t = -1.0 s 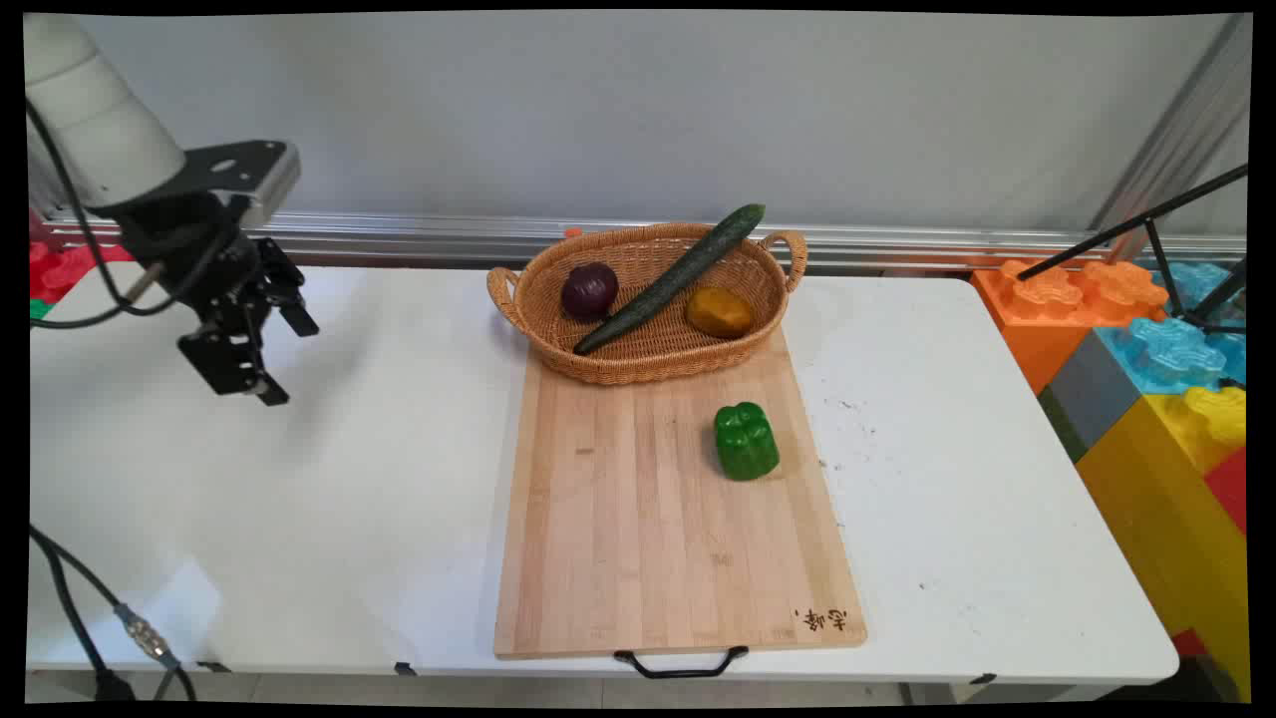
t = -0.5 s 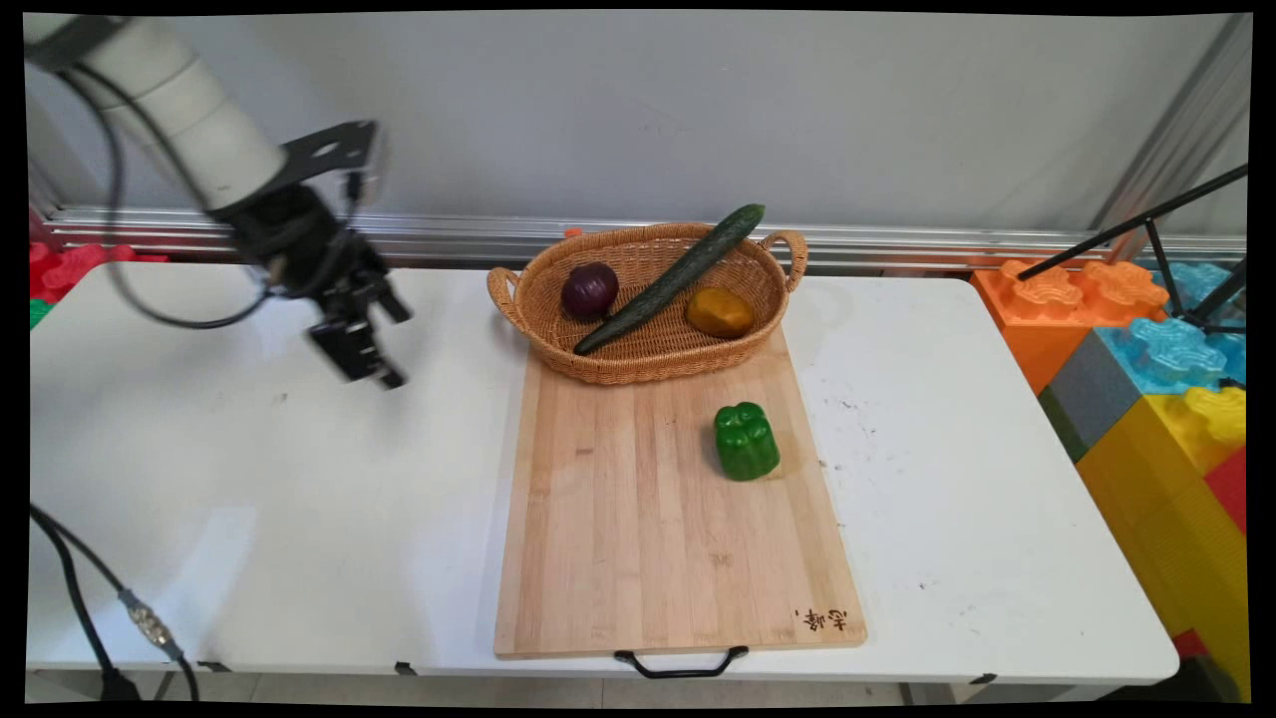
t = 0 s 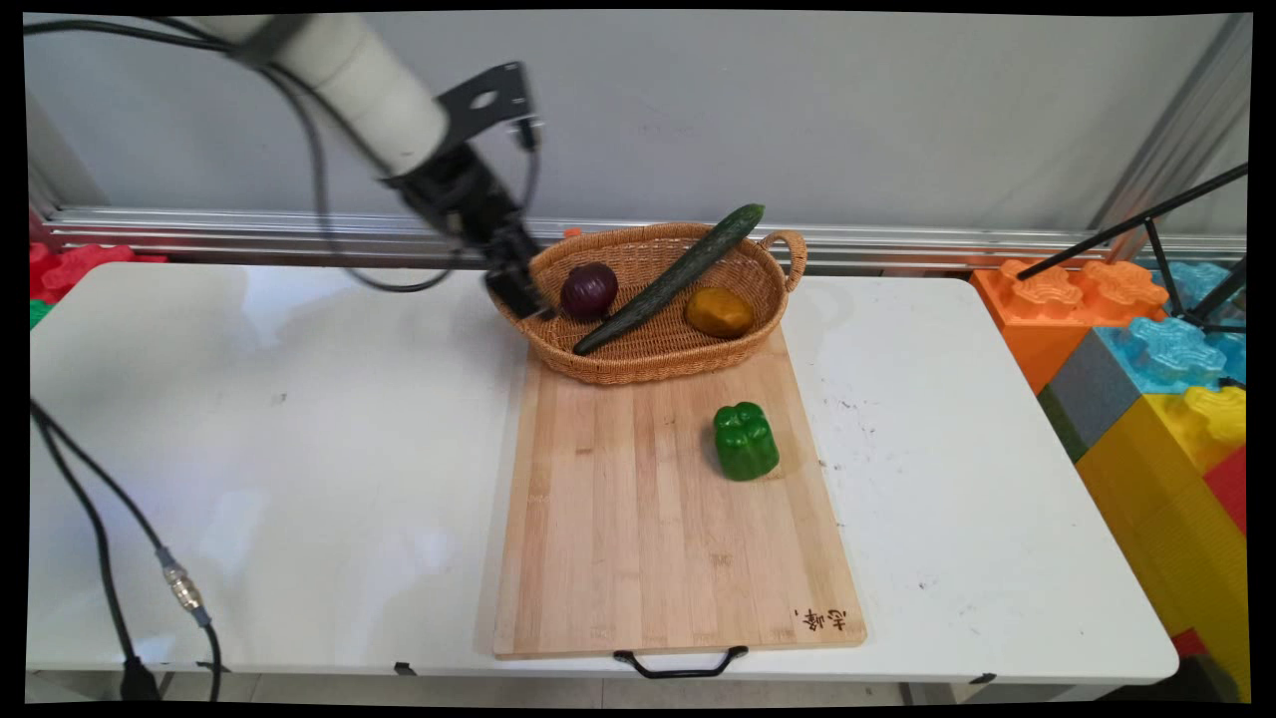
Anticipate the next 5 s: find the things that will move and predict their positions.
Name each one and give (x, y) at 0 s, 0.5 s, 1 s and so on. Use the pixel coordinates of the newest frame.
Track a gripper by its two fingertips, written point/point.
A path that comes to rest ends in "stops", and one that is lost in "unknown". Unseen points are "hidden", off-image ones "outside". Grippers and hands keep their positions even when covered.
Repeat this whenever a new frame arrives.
yellow-brown potato: (720, 311) (720, 311) (720, 311) (720, 311) (720, 311) (721, 310) (727, 303) (741, 272) (718, 265) (641, 317) (606, 377)
black two-finger gripper: (548, 315)/(538, 255) (645, 300)/(636, 239) (703, 301)/(702, 242) (711, 316)/(718, 261) (710, 331)/(720, 278) (713, 330)/(721, 287) (719, 325)/(726, 285) (734, 298)/(739, 258) (715, 290)/(718, 247) (644, 345)/(643, 300) (613, 409)/(610, 362)

